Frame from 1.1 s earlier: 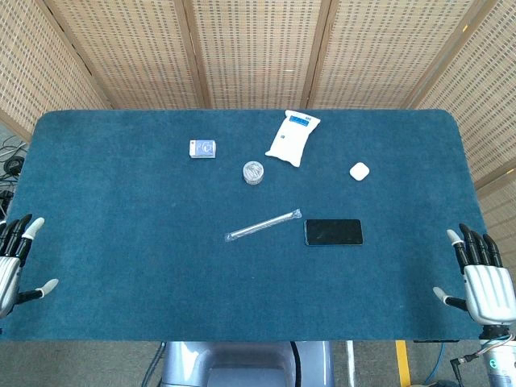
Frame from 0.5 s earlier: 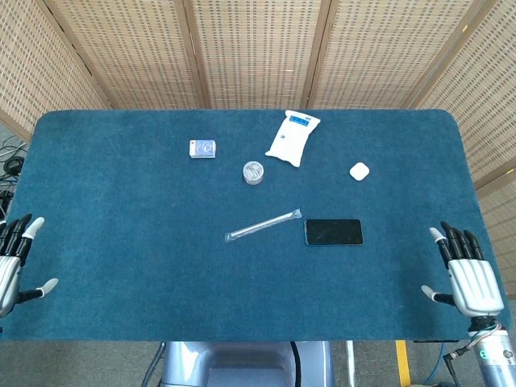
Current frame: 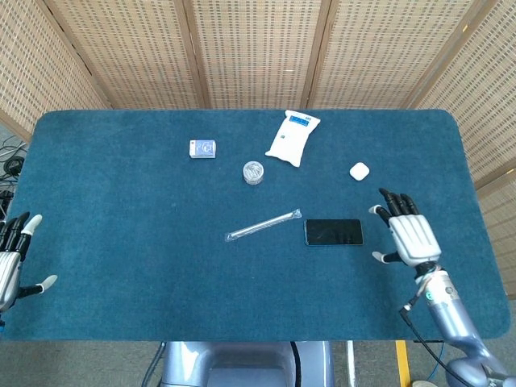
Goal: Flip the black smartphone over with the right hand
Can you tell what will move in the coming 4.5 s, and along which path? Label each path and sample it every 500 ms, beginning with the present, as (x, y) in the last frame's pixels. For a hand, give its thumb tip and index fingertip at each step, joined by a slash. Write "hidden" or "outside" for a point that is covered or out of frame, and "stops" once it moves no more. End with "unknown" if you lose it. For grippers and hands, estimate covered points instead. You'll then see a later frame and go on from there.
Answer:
black smartphone with light blue back: (334, 232) (334, 232) (334, 232) (334, 232) (334, 233) (330, 232) (318, 229) (300, 224) (339, 228) (341, 229)
right robot hand: (374, 254)/(371, 210) (326, 249)/(322, 211) (318, 248)/(315, 211) (317, 248)/(314, 214) (317, 248)/(314, 216) (312, 247)/(310, 215) (302, 244)/(298, 211) (303, 240)/(304, 206) (353, 235)/(356, 186) (397, 248)/(405, 191)

